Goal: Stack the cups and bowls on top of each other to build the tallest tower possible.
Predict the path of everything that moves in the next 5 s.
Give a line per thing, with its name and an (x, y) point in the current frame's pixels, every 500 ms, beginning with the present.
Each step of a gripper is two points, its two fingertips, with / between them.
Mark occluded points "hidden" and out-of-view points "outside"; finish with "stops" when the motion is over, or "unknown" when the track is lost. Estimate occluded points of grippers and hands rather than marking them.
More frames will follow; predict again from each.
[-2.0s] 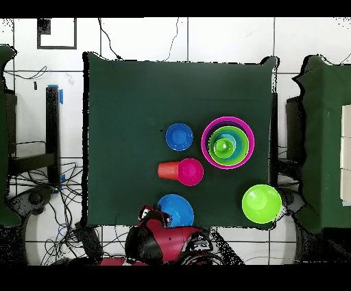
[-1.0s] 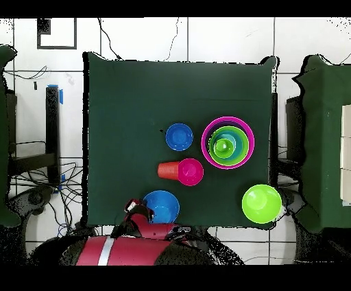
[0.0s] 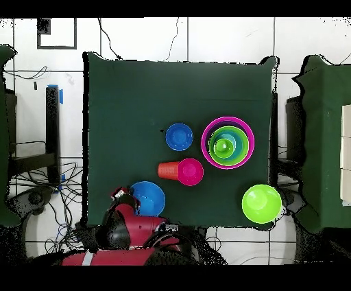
large light blue bowl: (147, 199) (135, 190) (130, 182) (141, 190) (160, 198) (163, 216) (163, 220) (159, 214) stops
gripper: (131, 187)/(131, 187) (122, 174)/(122, 174) (118, 171)/(118, 171) (131, 181)/(131, 181) (151, 189)/(151, 189) (153, 206)/(155, 209) (152, 206)/(158, 215) (152, 206)/(159, 214) (146, 208)/(153, 218) (146, 192)/(154, 201) (163, 191)/(171, 199)

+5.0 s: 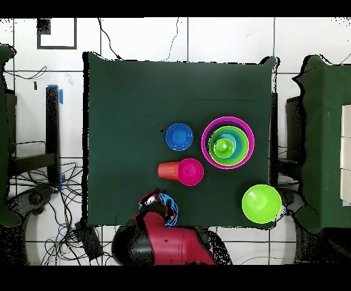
large light blue bowl: (159, 213) (158, 213) (158, 212) (158, 212) (163, 209) (167, 207) (169, 208) (165, 203) (165, 203) (165, 202) (167, 199)
gripper: (163, 191)/(171, 199) (175, 200)/(184, 208) (169, 205)/(178, 211) (165, 199)/(174, 205) (168, 193)/(177, 198) (172, 192)/(181, 196) (175, 192)/(184, 195) (175, 188)/(185, 192) (178, 185)/(188, 189) (172, 187)/(182, 189) (175, 182)/(185, 184)

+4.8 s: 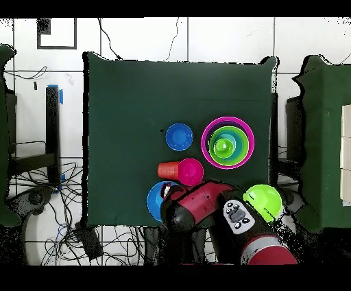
large light blue bowl: (166, 201) (169, 195) (172, 190) stops
orange ribbed cup: (169, 171) (170, 163) (171, 157) stops
small pink bowl: (190, 172) (192, 169) (194, 166) stops
gripper: (172, 183)/(182, 185) (182, 183)/(191, 186) (191, 187)/(200, 190) (196, 189)/(205, 193) (199, 197)/(208, 202) (198, 204)/(205, 211) (194, 205)/(200, 212) (197, 200)/(203, 208) (199, 193)/(203, 201) (195, 188)/(200, 196) (192, 184)/(196, 191)

